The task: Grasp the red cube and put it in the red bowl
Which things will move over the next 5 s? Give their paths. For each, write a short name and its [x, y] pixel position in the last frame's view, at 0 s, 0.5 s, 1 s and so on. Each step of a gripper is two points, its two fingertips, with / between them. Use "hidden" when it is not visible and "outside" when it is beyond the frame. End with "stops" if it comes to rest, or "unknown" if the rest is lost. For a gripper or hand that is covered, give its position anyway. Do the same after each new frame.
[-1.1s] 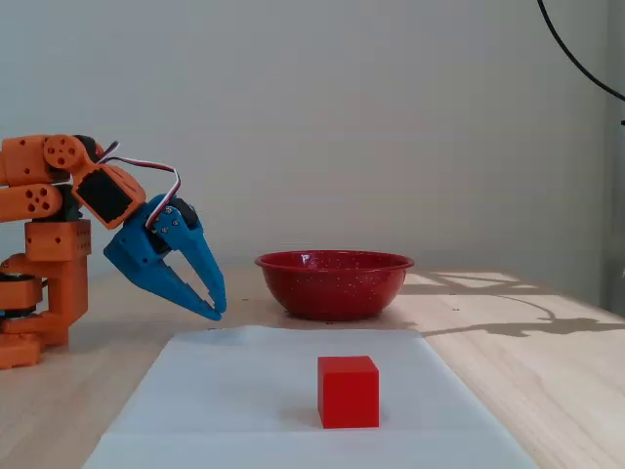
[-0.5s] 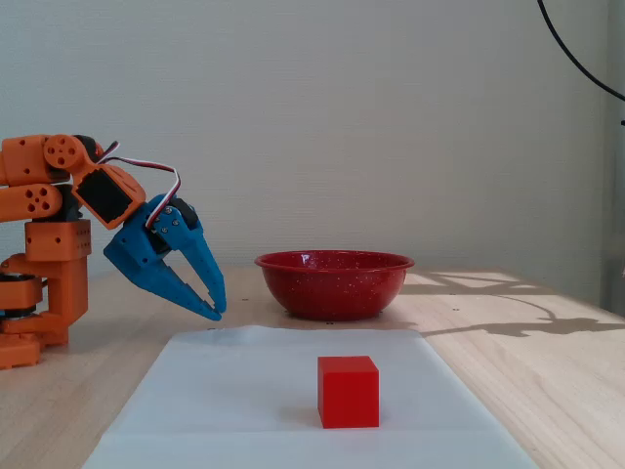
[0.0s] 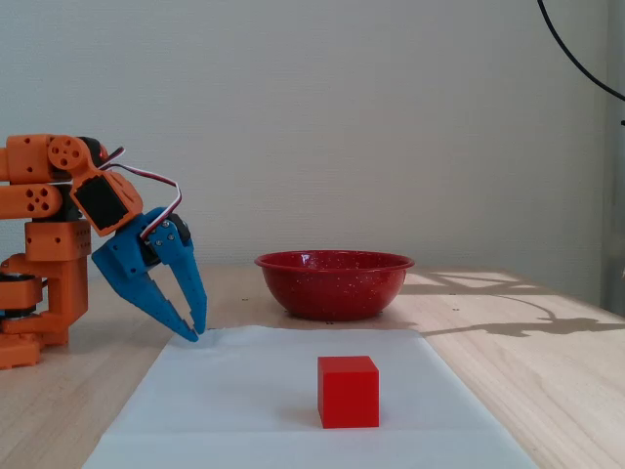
red cube: [348, 392] [348, 392] [348, 392] [348, 392] [348, 392] [348, 392] [348, 392] [348, 392] [348, 392] [334, 370] [321, 349]
blue gripper: [195, 340]/[200, 332] [178, 289]/[185, 283] [209, 231]/[218, 225] [224, 263]/[282, 251] [240, 295]/[345, 278] [253, 326]/[402, 300] [261, 353]/[429, 312] [279, 386]/[448, 342] [283, 418]/[449, 382] [283, 394]/[407, 376] [283, 370]/[365, 369]

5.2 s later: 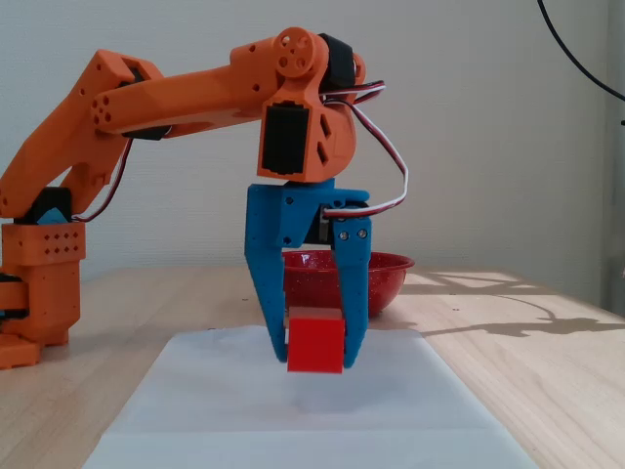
red cube: [315, 340] [345, 214] [349, 188] [335, 228] [322, 269] hidden hidden hidden hidden hidden hidden
blue gripper: [283, 361]/[348, 366] [322, 238]/[374, 229] [329, 199]/[375, 184] [314, 214]/[358, 200] [299, 229]/[341, 216] [288, 197]/[310, 188] [272, 169]/[278, 163] [239, 196]/[245, 188] [235, 258]/[239, 249] [230, 300]/[233, 292] [217, 320]/[221, 313]

